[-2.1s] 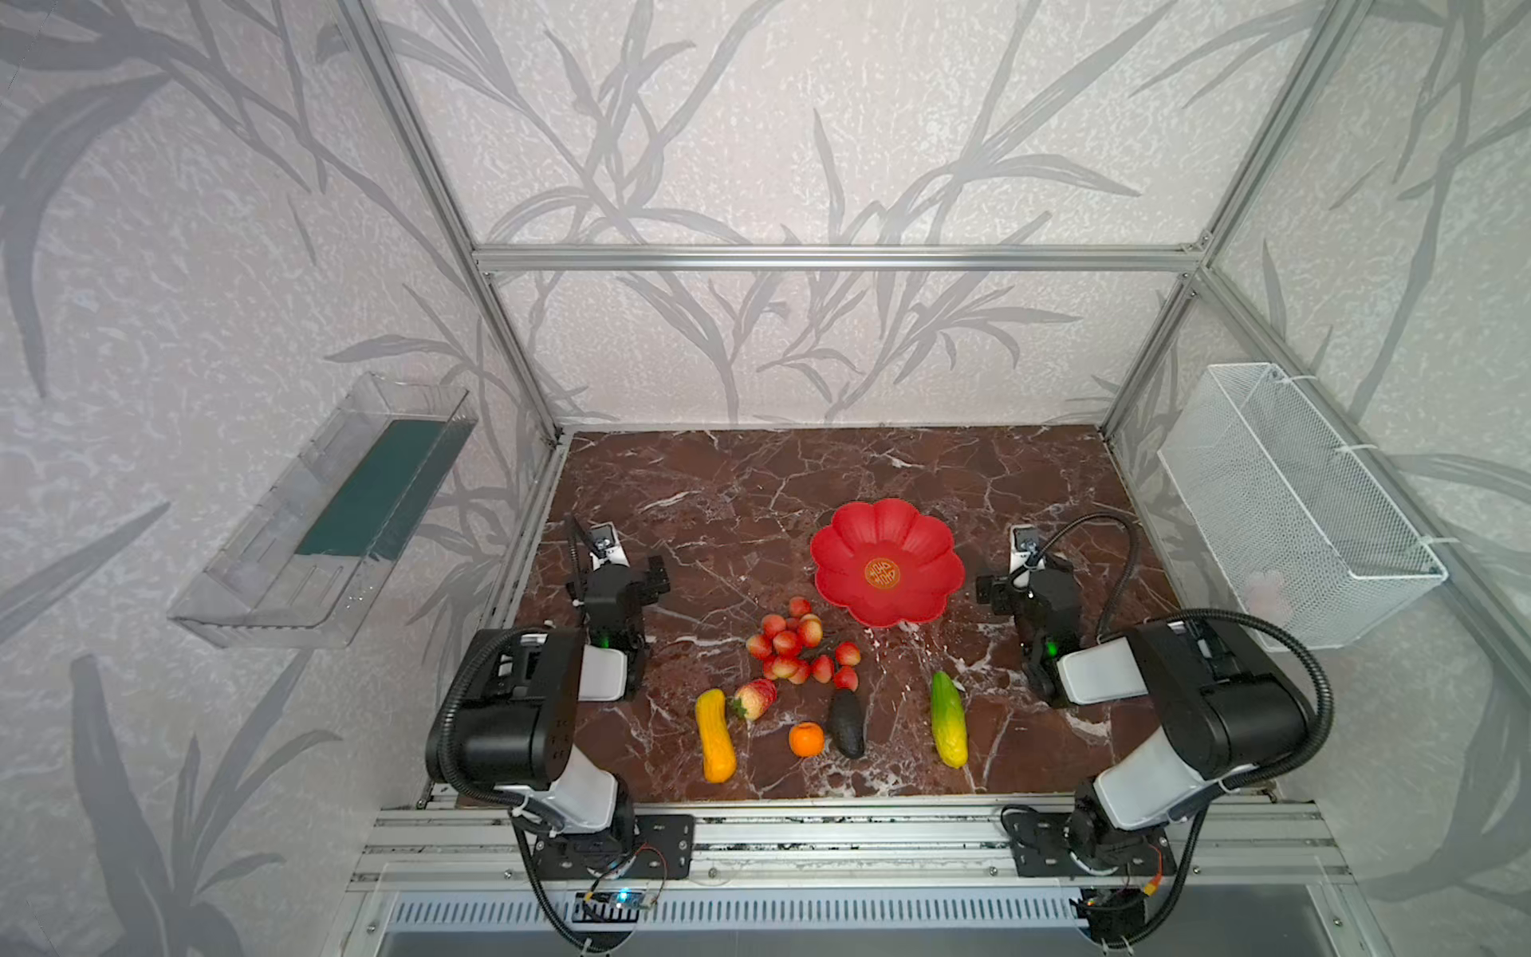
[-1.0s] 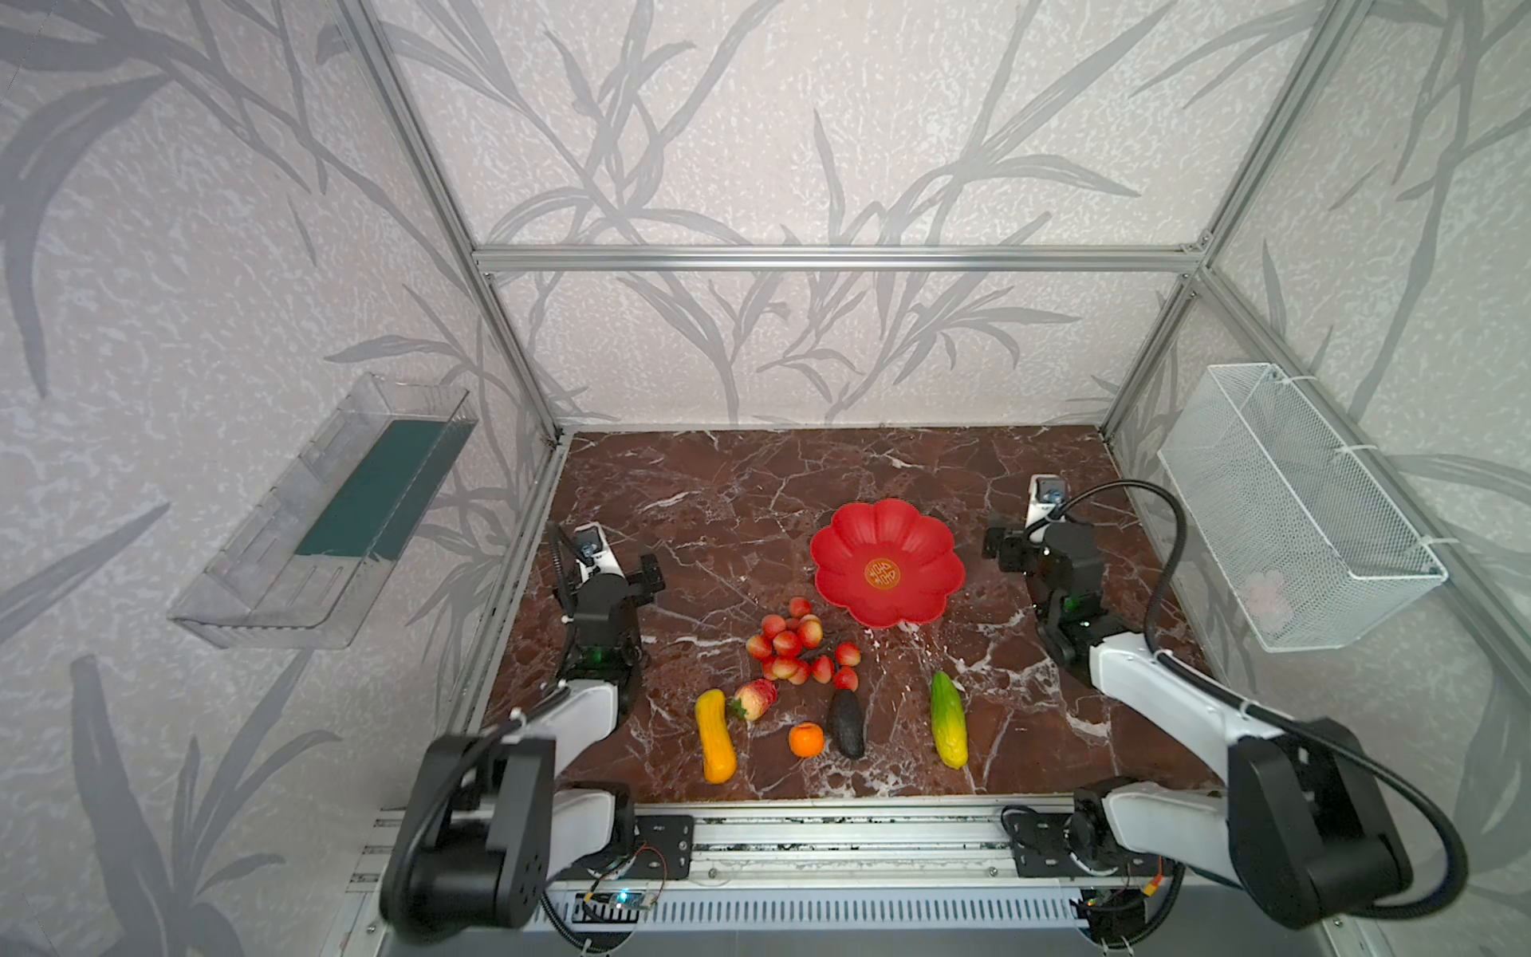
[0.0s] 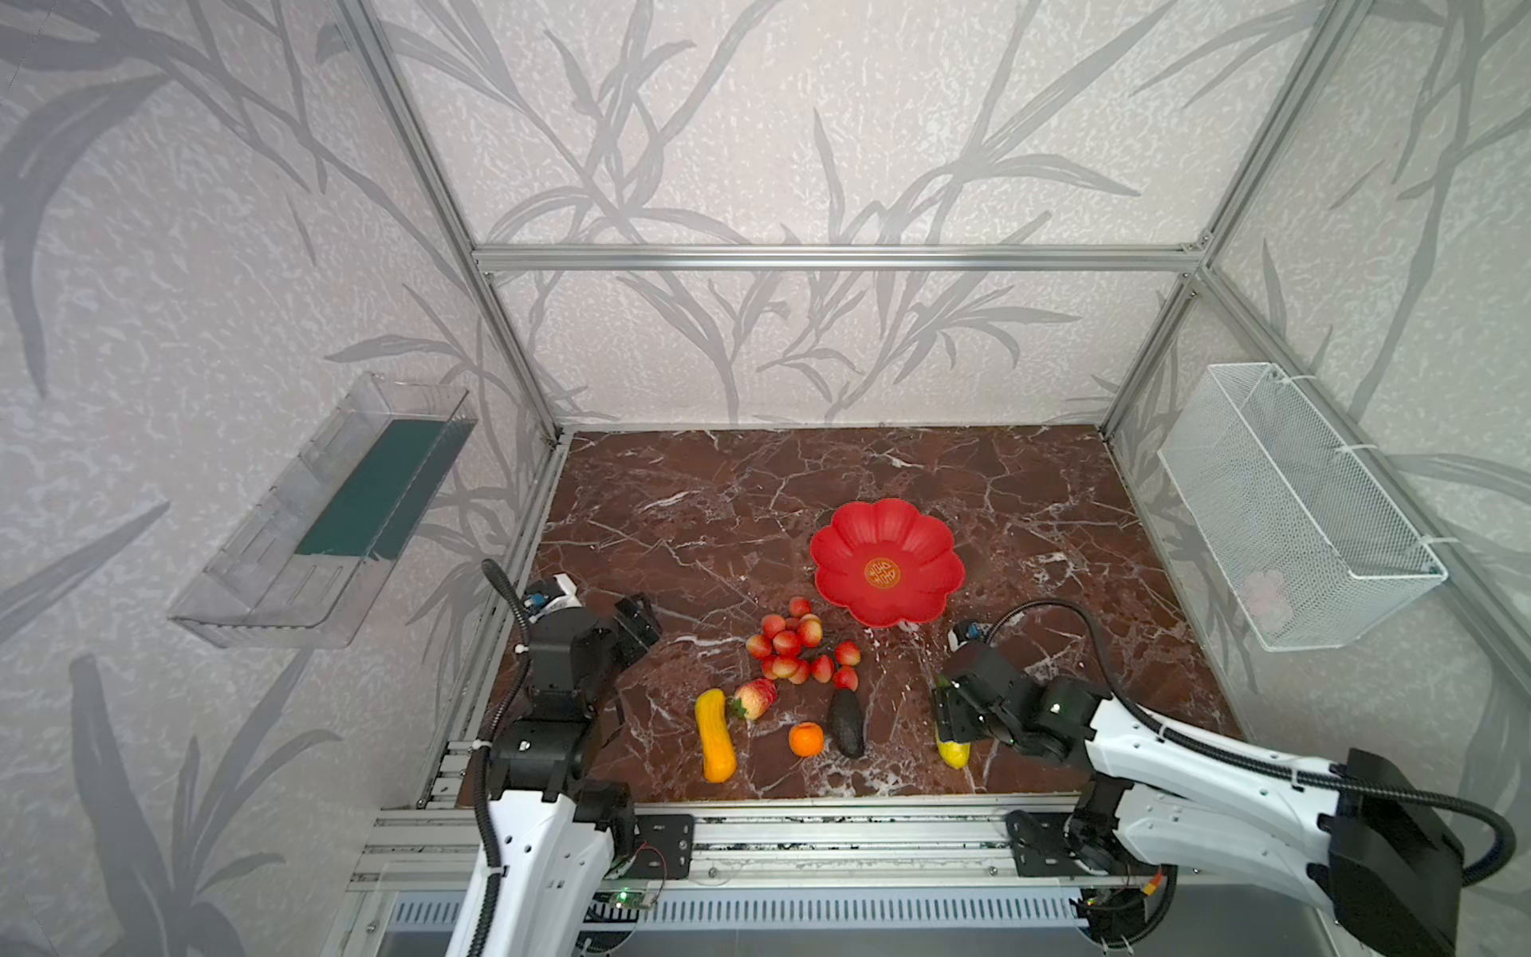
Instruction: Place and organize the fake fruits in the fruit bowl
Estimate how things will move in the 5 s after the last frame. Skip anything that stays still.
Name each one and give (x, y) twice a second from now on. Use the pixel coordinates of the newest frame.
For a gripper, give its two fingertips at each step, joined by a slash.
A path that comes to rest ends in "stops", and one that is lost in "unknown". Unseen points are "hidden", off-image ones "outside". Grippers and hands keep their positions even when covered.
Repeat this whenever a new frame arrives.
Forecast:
green-yellow papaya: (950, 720) (941, 682) (894, 576) stops
long yellow-orange fruit: (715, 734) (715, 734) (715, 734) (715, 734) (716, 734) (721, 723) (750, 647) (841, 584) (866, 576) stops
robot's left gripper: (603, 629)/(644, 598) (624, 651)/(661, 622) (650, 659)/(684, 636) (672, 684)/(705, 664) (692, 714)/(726, 698) (706, 716)/(723, 708) (735, 617)/(753, 613) (841, 556)/(858, 555) (856, 556)/(879, 555) (824, 493)/(867, 491) (652, 613)/(710, 603)
robot's right gripper: (930, 703)/(974, 696) (918, 652)/(938, 647) (870, 544)/(888, 540) (863, 555)/(895, 549) (899, 510)/(948, 505) (942, 580)/(991, 577) (935, 630)/(983, 626) (952, 663)/(999, 659) (955, 669)/(1003, 666) (907, 697)/(952, 683) (832, 728)/(876, 707)

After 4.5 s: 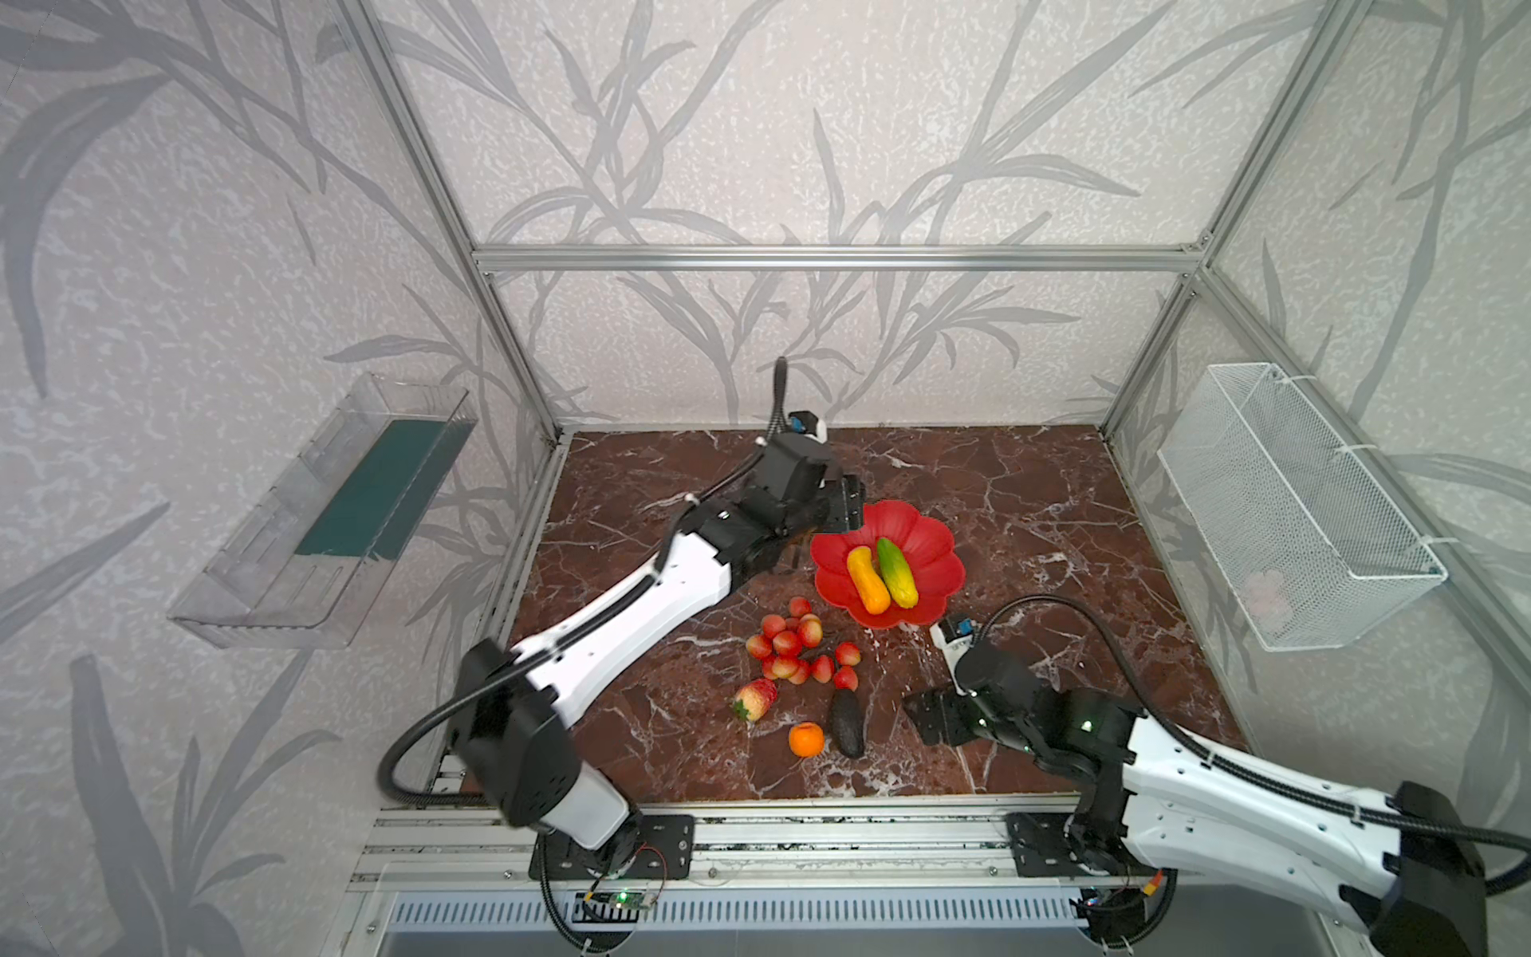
dark avocado: (844, 723) (846, 723) (871, 705) (936, 648) (946, 588) (918, 556) stops
red-yellow strawberry: (754, 699) (754, 699) (754, 699) (754, 699) (754, 699) (754, 699) (754, 699) (756, 698) (754, 682) (780, 624) (842, 567)
robot's left gripper: (814, 487)/(859, 486) (645, 621)/(703, 610) (624, 662)/(677, 643) (659, 670)/(710, 656) (696, 694)/(740, 683) (709, 706)/(752, 696) (724, 707)/(764, 698) (733, 715)/(770, 707) (740, 705)/(760, 700) (764, 628)/(784, 627) (838, 563)/(857, 565)
robot's right gripper: (901, 700)/(945, 685) (830, 727)/(873, 707) (829, 720)/(853, 711) (938, 625)/(963, 623) (919, 568)/(942, 567) (899, 548)/(922, 547) (903, 531)/(947, 530) (944, 557)/(992, 558) (948, 565)/(998, 566) (953, 586)/(1004, 586) (964, 616)/(1019, 614)

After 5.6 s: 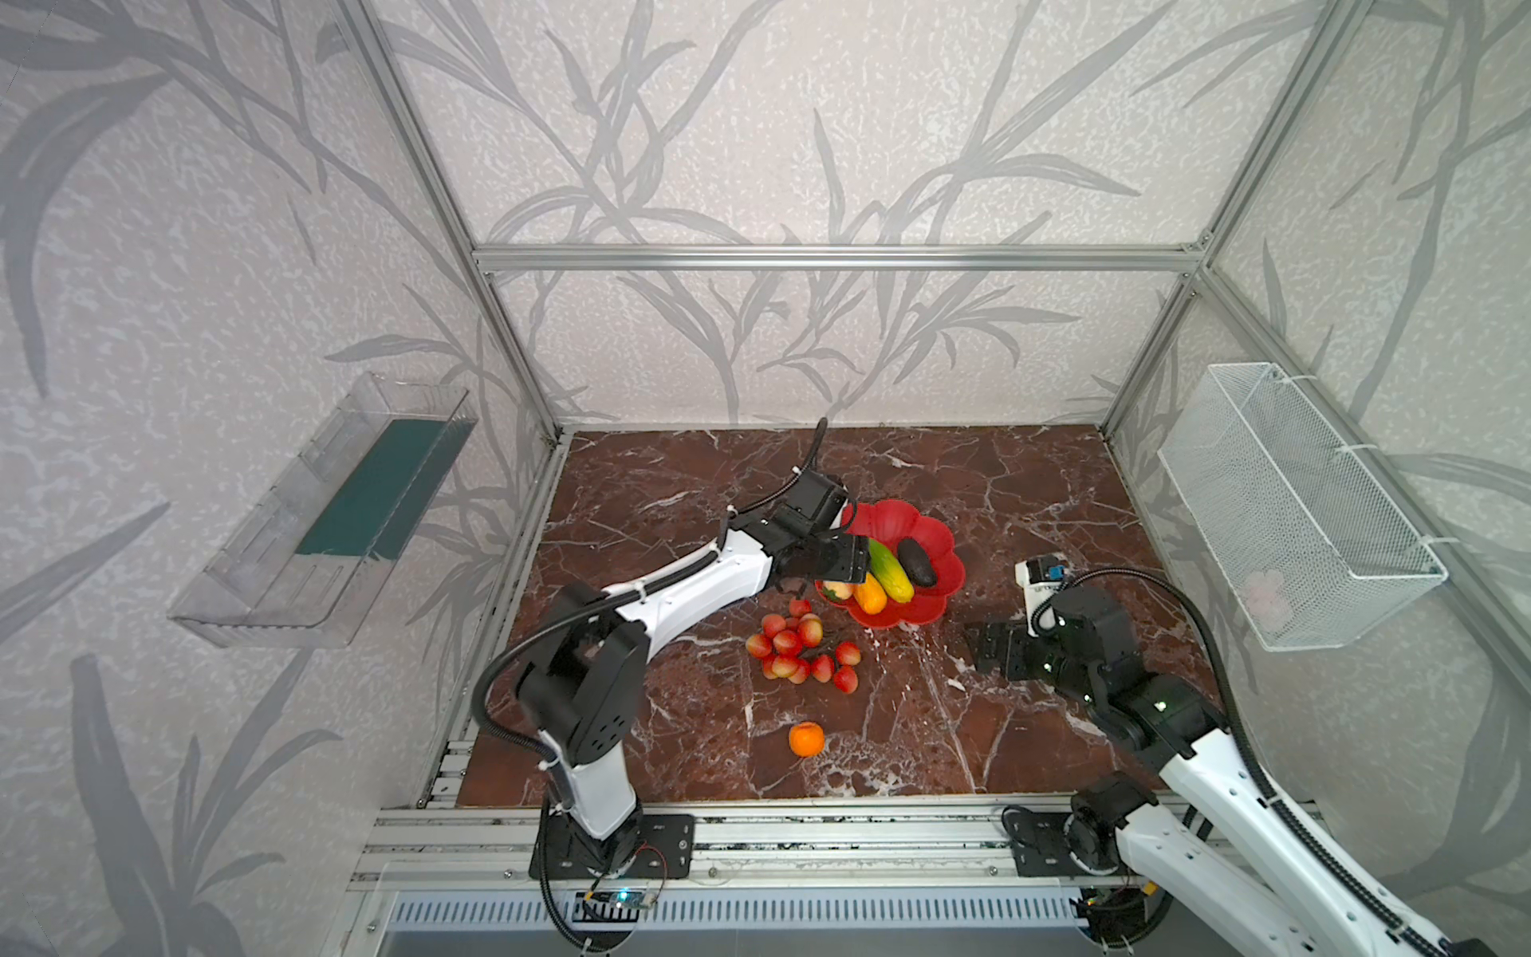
small orange: (806, 739) (806, 739) (806, 739) hidden (890, 624) (928, 590) (916, 595) stops
robot's left gripper: (827, 554)/(868, 558) (695, 573)/(751, 570) (619, 654)/(672, 638) (617, 662)/(671, 645) (623, 661)/(676, 645) (645, 656)/(697, 644) (706, 655)/(754, 654) (745, 648)/(789, 653) (755, 658)/(795, 664) (722, 671)/(763, 672) (704, 671)/(745, 670)
robot's right gripper: (962, 625)/(1014, 622) (865, 726)/(910, 693) (785, 763)/(829, 726) (786, 743)/(807, 727) (907, 591)/(929, 587) (913, 590)/(934, 587) (894, 570)/(938, 563) (911, 627)/(953, 619) (870, 665)/(909, 652) (817, 648)/(853, 633) (771, 644)/(802, 622)

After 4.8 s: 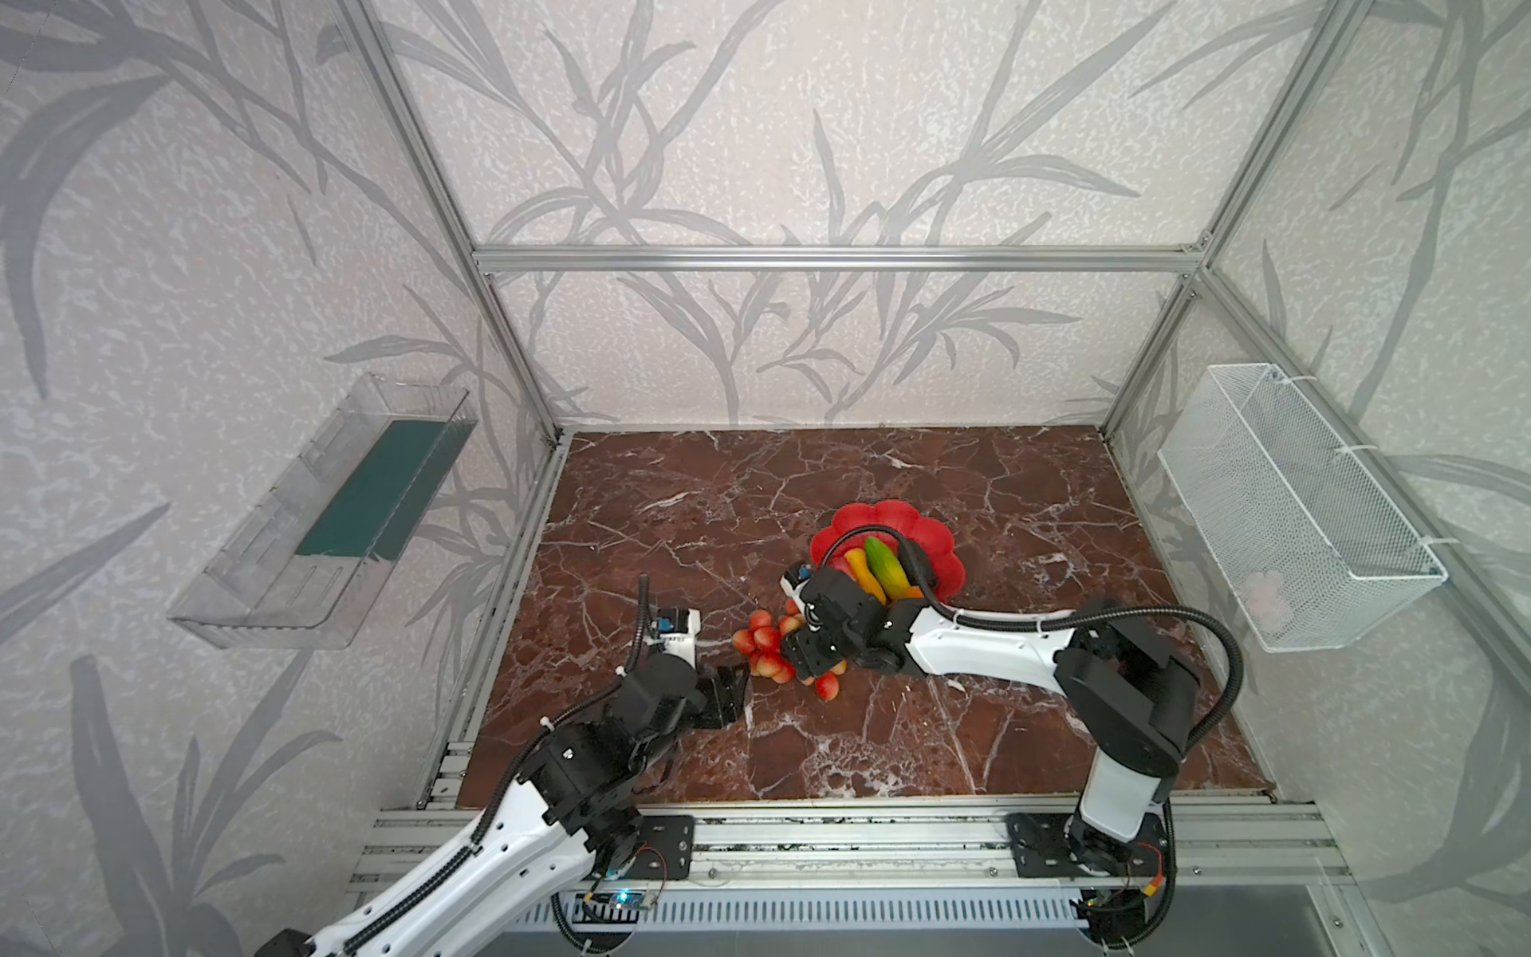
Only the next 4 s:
bunch of red lychees: (787, 651) (777, 646) (768, 642) (776, 604) (846, 532) (871, 548) stops
robot's left gripper: (706, 668)/(748, 667) (701, 675)/(743, 674) (698, 667)/(739, 668) (698, 658)/(740, 661) (728, 636)/(770, 646) (694, 606)/(749, 615) (591, 602)/(659, 589) (591, 590)/(650, 577) (582, 575)/(639, 559)
robot's right gripper: (780, 645)/(813, 624) (768, 645)/(786, 629) (763, 646)/(778, 633) (764, 598)/(781, 585) (863, 516)/(881, 510) (881, 539)/(899, 536) (916, 526)/(970, 515) (993, 582)/(1052, 577) (974, 568)/(1028, 558)

